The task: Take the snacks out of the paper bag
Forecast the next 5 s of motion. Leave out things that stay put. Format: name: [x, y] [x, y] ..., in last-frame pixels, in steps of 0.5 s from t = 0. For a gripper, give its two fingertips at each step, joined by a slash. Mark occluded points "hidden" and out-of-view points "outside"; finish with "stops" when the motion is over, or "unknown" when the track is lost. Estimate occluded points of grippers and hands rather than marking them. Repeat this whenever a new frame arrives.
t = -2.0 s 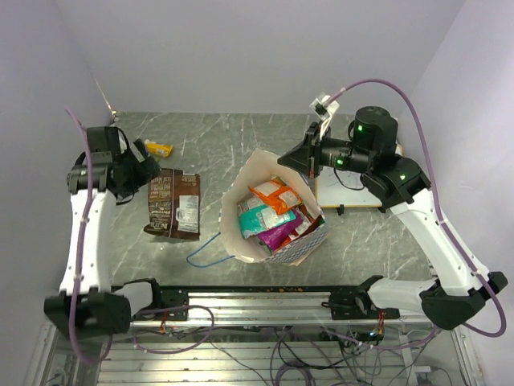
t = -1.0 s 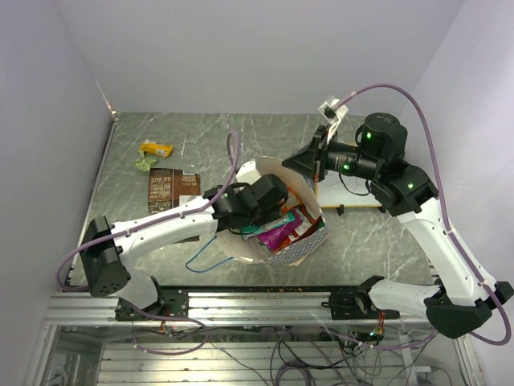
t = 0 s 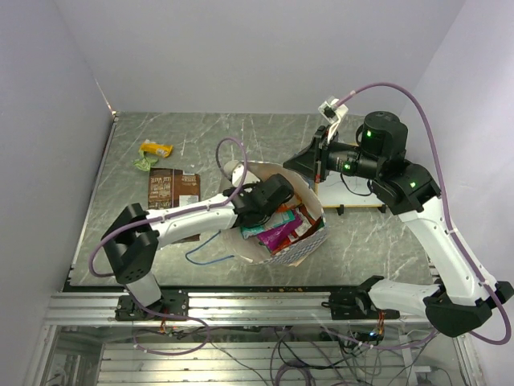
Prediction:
orange snack packet: [278, 199] [275, 194] [246, 171] [198, 140] hidden hidden [170, 203] stops
red Doritos bag: [292, 228] [292, 228] [292, 228] [292, 228] [292, 228] [292, 228] [292, 228] [293, 227] [294, 226] [290, 222] [289, 218]
robot's left gripper: [275, 199]/[277, 197] [280, 189]/[280, 189] [253, 176]/[253, 176] [192, 123]/[192, 123] [165, 136]/[165, 136] [172, 184]/[172, 184] [173, 217]/[174, 207] [172, 220]/[172, 194] [186, 160]/[200, 141] [204, 166]/[221, 155] [204, 168]/[224, 163]
robot's right gripper: [284, 163]/[284, 163] [284, 163]/[285, 162] [285, 162]/[285, 162] [284, 162]/[285, 162] [285, 162]/[286, 161] [284, 162]/[284, 162] [285, 164]/[285, 164] [284, 163]/[284, 163] [290, 154]/[290, 154] [311, 135]/[311, 134] [309, 124]/[309, 124]

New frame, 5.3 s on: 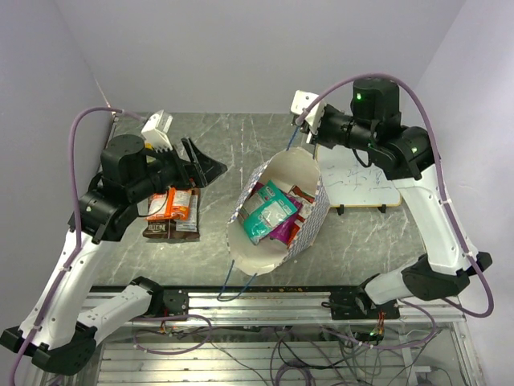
teal snack packet: [268, 211] [267, 210] [267, 210] [265, 209] [265, 207] [262, 204] [260, 204] [262, 211] [225, 189] [175, 162] [164, 176]
robot's left gripper: [204, 168]/[225, 167] [226, 182]/[242, 188] [263, 226]/[275, 238] [274, 217]/[287, 230] [268, 208]/[286, 222] [263, 204]/[283, 220] [269, 203]/[271, 205] [270, 210]/[270, 210] [232, 184]/[232, 184] [178, 143]/[178, 143] [165, 167]/[165, 167]
robot's right gripper: [299, 125]/[299, 124] [258, 159]/[259, 158] [273, 141]/[274, 141] [276, 139]/[276, 139] [289, 142]/[289, 142] [285, 140]/[286, 139] [288, 141]/[288, 141] [284, 140]/[284, 139] [284, 136]/[285, 136] [285, 136]/[285, 135] [289, 139]/[290, 139]

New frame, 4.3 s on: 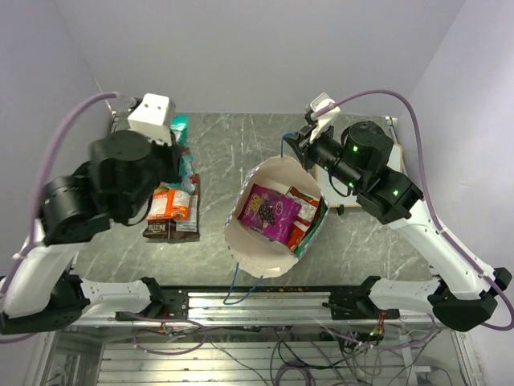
checkered paper bag: [277, 217] [277, 220] [278, 221] [279, 220] [279, 221] [279, 222] [280, 221] [281, 221] [285, 220] [287, 219] [287, 226]
teal snack packet: [178, 157] [168, 172] [164, 187] [170, 198] stops
robot's left gripper: [183, 147]/[183, 147] [164, 158]/[164, 158] [169, 180]/[169, 180] [184, 194]/[184, 194] [174, 182]/[193, 186] [189, 181]/[213, 180] [257, 220]/[279, 228] [282, 227]/[300, 237] [278, 217]/[300, 228] [281, 215]/[281, 215] [291, 216]/[291, 216]
robot's right gripper: [285, 135]/[285, 135] [286, 137]/[287, 137] [295, 142]/[295, 142] [293, 153]/[293, 153] [289, 154]/[289, 154] [285, 156]/[285, 156] [286, 153]/[287, 153] [290, 151]/[290, 150] [291, 153]/[292, 152] [289, 153]/[289, 152] [292, 146]/[292, 146]

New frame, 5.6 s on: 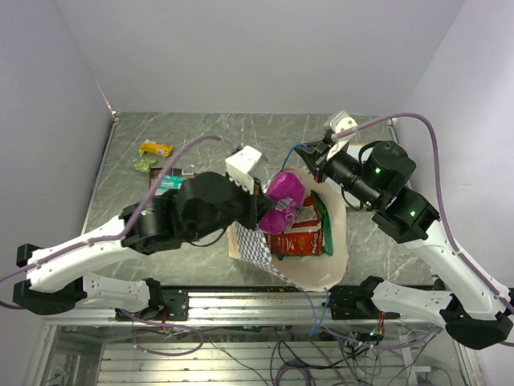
teal snack packet: [173, 197] [173, 197] [173, 197] [172, 198] [172, 199] [171, 201] [168, 203] [165, 204] stops
purple snack packet: [282, 203] [248, 139] [230, 105] hidden hidden [174, 184] [174, 182] [174, 178] hidden [173, 175] [173, 175]
robot's left gripper: [275, 201]/[275, 201] [232, 136]/[232, 136] [202, 110]/[202, 110] [170, 169]/[170, 169] [183, 179]/[183, 179] [189, 188]/[189, 188] [180, 190]/[187, 192] [178, 177]/[206, 181] [205, 172]/[230, 170] [273, 224]/[294, 235] [313, 227]/[318, 230]
robot's right gripper: [296, 145]/[296, 144] [303, 144]/[303, 143] [310, 146]/[310, 145] [307, 148]/[308, 147] [309, 149]/[309, 149] [309, 150]/[309, 149] [308, 150]/[308, 150] [308, 151]/[308, 150] [298, 154]/[299, 154] [295, 153]/[295, 153] [294, 153]/[294, 153]

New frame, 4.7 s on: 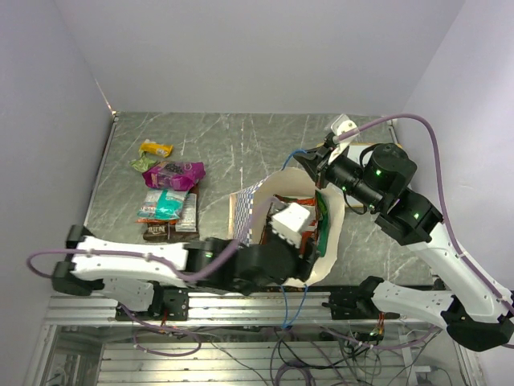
red Doritos bag: [290, 224] [290, 224] [290, 224] [290, 224] [291, 225] [299, 227] [305, 215] [259, 144] [205, 100] [179, 110] [173, 133]
robot's left gripper: [297, 236]/[319, 251] [311, 224]/[327, 234] [318, 226]/[330, 233] [312, 226]/[321, 230] [311, 230]/[312, 230] [314, 223]/[314, 223] [311, 186]/[311, 186] [274, 118]/[274, 118] [190, 45]/[190, 45] [169, 80]/[169, 80] [165, 106]/[165, 106]
robot's right gripper: [295, 153]/[295, 153] [295, 153]/[295, 153] [298, 151]/[298, 151] [298, 151]/[298, 150] [298, 150]/[299, 150] [306, 142]/[306, 142] [310, 142]/[311, 142] [316, 144]/[316, 144] [323, 147]/[323, 147] stops

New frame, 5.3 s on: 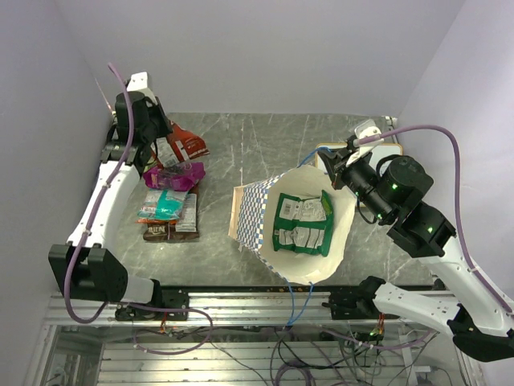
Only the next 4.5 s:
red Doritos bag: [177, 145] [175, 160] [173, 175] [170, 189] [174, 192] [194, 172] [204, 152] stops
robot's left gripper: [167, 120]/[167, 120] [163, 136]/[163, 136] [154, 170]/[154, 170] [157, 212]/[157, 212] [160, 232]/[165, 219] [163, 204]/[173, 180] [202, 154]/[215, 141] [299, 220]/[317, 231] [321, 233]/[332, 240] [315, 229]/[334, 241]

